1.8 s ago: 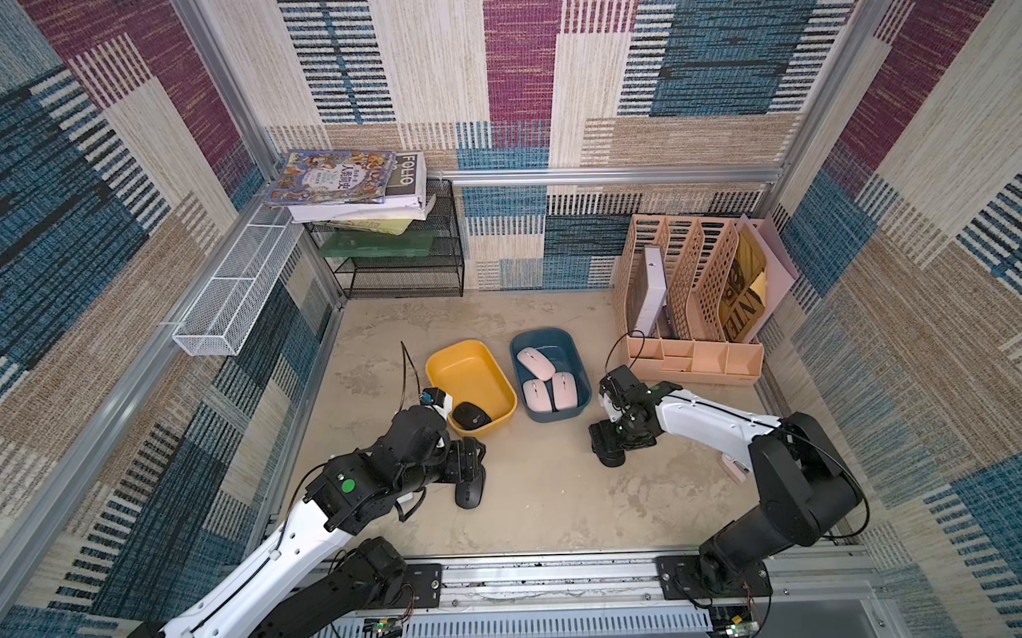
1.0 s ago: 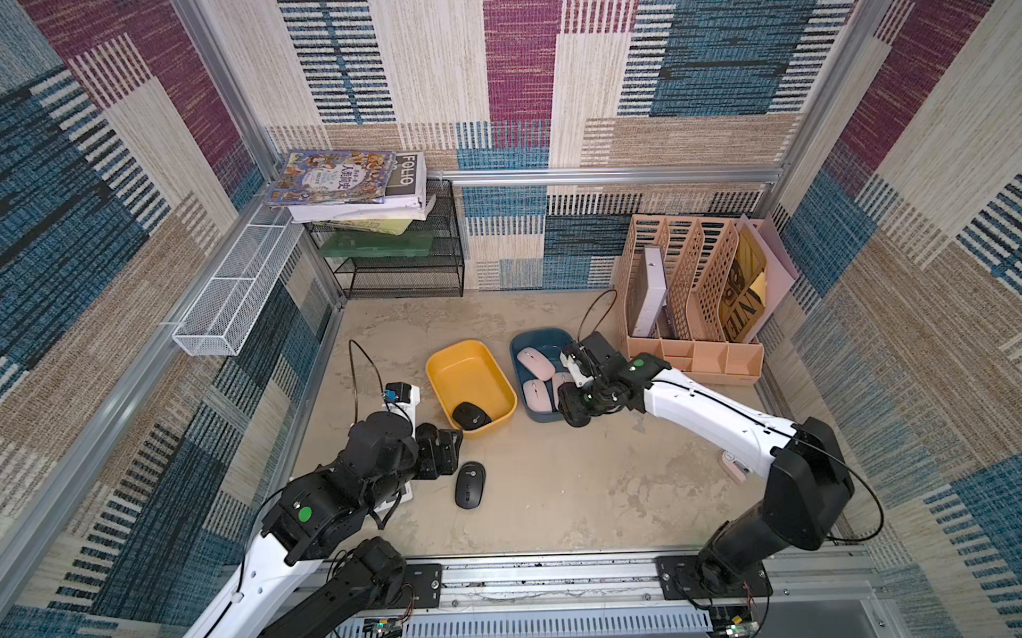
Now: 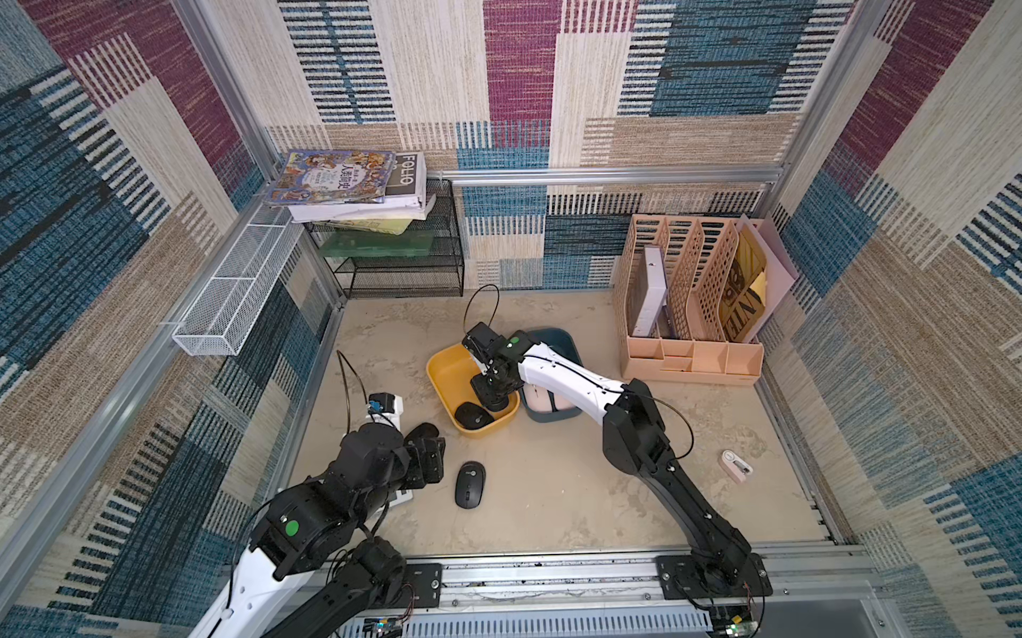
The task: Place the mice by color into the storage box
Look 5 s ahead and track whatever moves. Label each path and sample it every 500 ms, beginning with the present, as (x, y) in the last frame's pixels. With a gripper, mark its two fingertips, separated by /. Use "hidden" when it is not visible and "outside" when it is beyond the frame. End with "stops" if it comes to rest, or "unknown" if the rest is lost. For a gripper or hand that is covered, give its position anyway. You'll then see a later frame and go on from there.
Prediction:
black mouse: (422, 439) (422, 439) hidden (418, 443) (418, 443) (418, 443) (419, 440) (420, 433) (423, 415) (429, 409) (436, 411)
robot's left gripper: (399, 445)/(444, 442) (403, 448)/(448, 443) (389, 444)/(434, 431) (401, 457)/(442, 443) (388, 434)/(431, 435) (397, 441)/(433, 447) (403, 446)/(433, 452) (408, 442)/(430, 445) (409, 420)/(434, 418) (416, 419)/(440, 415) (422, 425)/(446, 421)
robot's right gripper: (482, 398)/(502, 387) (477, 406)/(506, 390) (460, 389)/(494, 371) (487, 400)/(521, 382) (506, 401)/(540, 386) (504, 392)/(538, 378) (509, 386)/(542, 372) (508, 386)/(540, 372) (464, 377)/(473, 372) (459, 375)/(466, 372) (507, 368)/(514, 366)

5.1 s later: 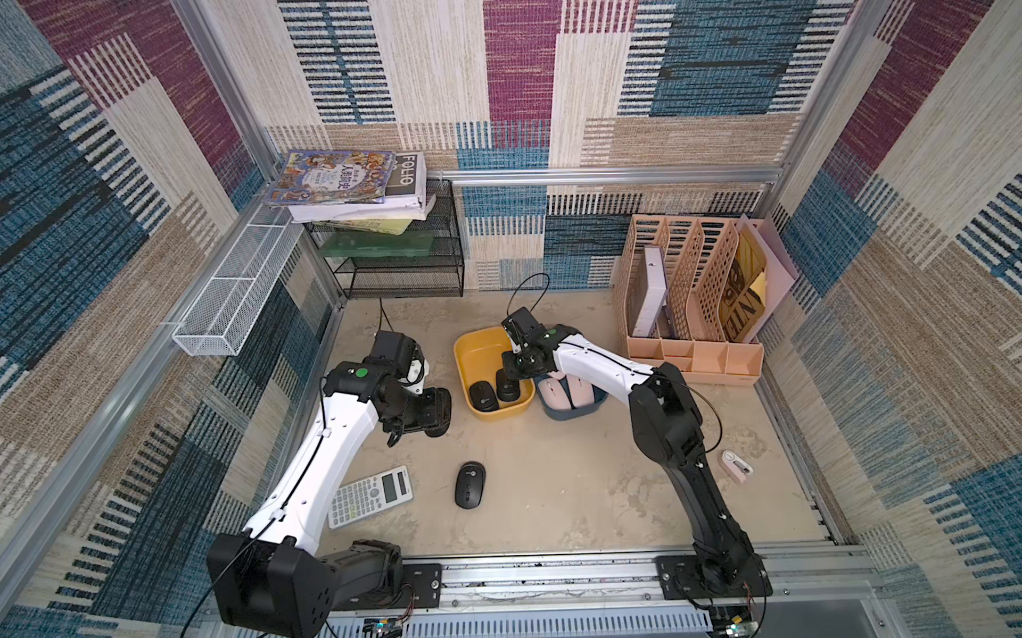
black mouse: (438, 412) (458, 382) (477, 357) (481, 357) (477, 363) (477, 362) hidden (477, 362) stops
black mouse: (470, 485) (470, 485) (470, 485) (470, 485) (470, 485) (470, 485) (470, 485) (470, 485) (470, 485) (473, 486) (516, 488)
robot's left gripper: (424, 424)/(448, 420) (462, 379)/(485, 374) (468, 368)/(489, 360) (472, 369)/(492, 363) (467, 374)/(487, 367) (466, 365)/(491, 356) (455, 405)/(489, 396) (447, 492)/(494, 488) (449, 485)/(493, 485) (461, 486)/(492, 489) (519, 478)/(540, 497)
robot's right gripper: (510, 371)/(518, 369) (499, 349)/(526, 346) (544, 352)/(578, 348) (555, 371)/(589, 367) (560, 381)/(593, 375) (562, 386)/(595, 380) (568, 386)/(601, 380) (567, 384)/(600, 377) (574, 391)/(607, 384) (582, 394)/(616, 387) (625, 389)/(660, 388)

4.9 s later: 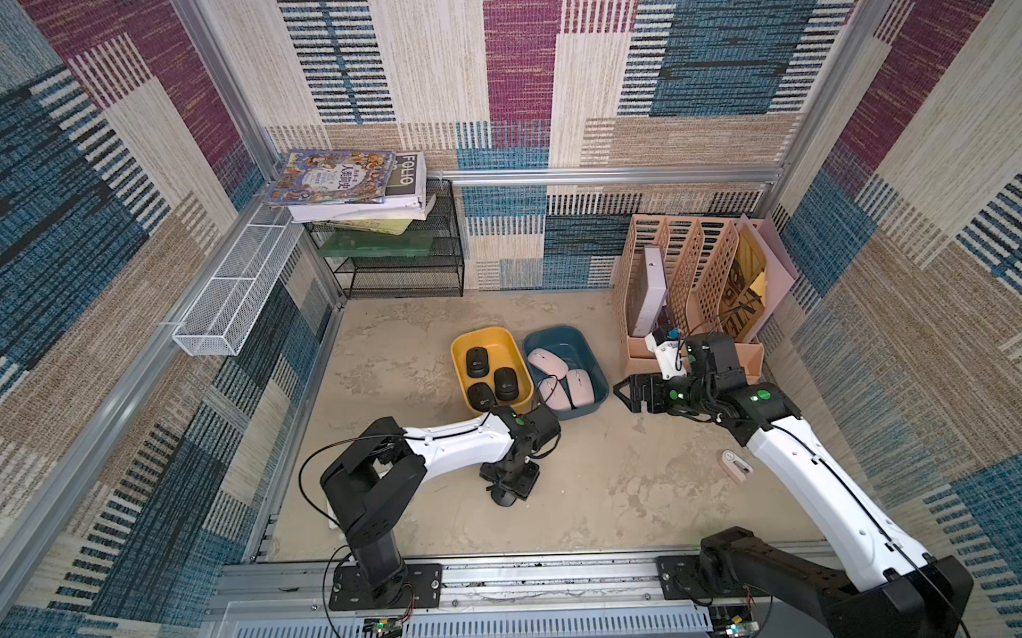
black mouse: (508, 486) (540, 493) (538, 490) (538, 490) (538, 490) (540, 490) (527, 437) (509, 382) (499, 351) stops
robot's left gripper: (499, 480)/(522, 493) (533, 480)/(544, 508) (512, 451)/(534, 496) (413, 439)/(459, 436) (402, 447)/(450, 442) (394, 453)/(443, 447) (398, 452)/(447, 447) (410, 446)/(457, 442) (416, 445)/(462, 442) stops
robot's right gripper: (615, 389)/(650, 386) (627, 395)/(660, 396) (633, 386)/(665, 386) (551, 459)/(568, 428) (541, 502)/(539, 459) (538, 507)/(533, 470) (524, 463)/(530, 439) (489, 380)/(506, 367) (484, 349)/(505, 341) stops

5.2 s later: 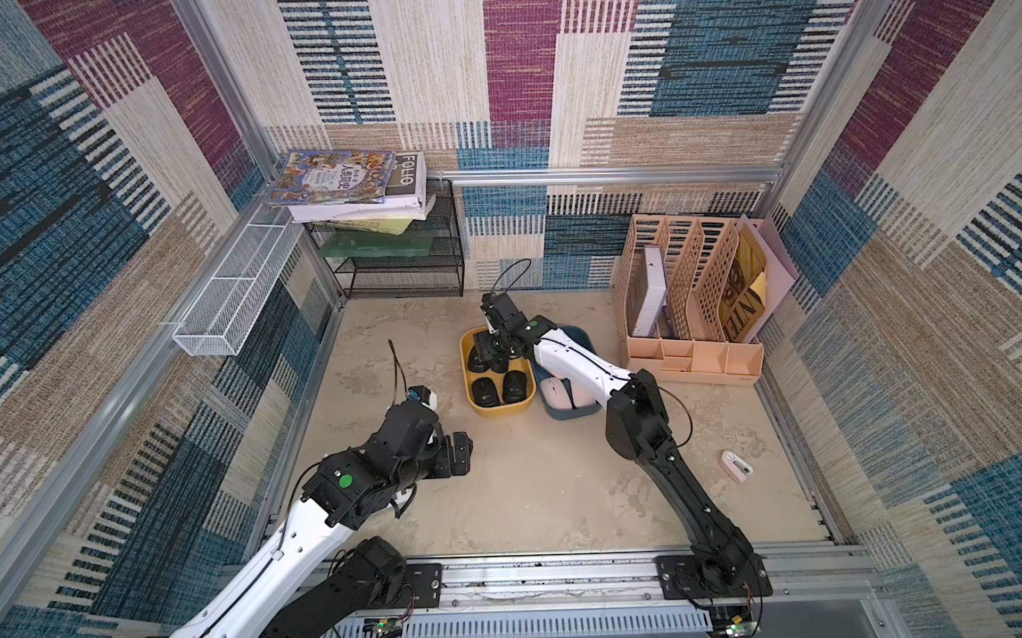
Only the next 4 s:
robot's left gripper: (426, 448)/(471, 445) (426, 447)/(471, 443) (422, 434)/(461, 420) (445, 385)/(460, 380) (454, 373)/(471, 368) (406, 381)/(448, 369) (380, 410)/(424, 404) (393, 391)/(431, 392) (393, 382)/(432, 382)
robot's right gripper: (478, 345)/(502, 339) (471, 337)/(499, 330) (511, 343)/(543, 330) (593, 388)/(627, 380) (606, 400)/(640, 393) (638, 380)/(675, 376) (674, 385)/(715, 389) (669, 381)/(710, 383) (666, 377)/(705, 377)

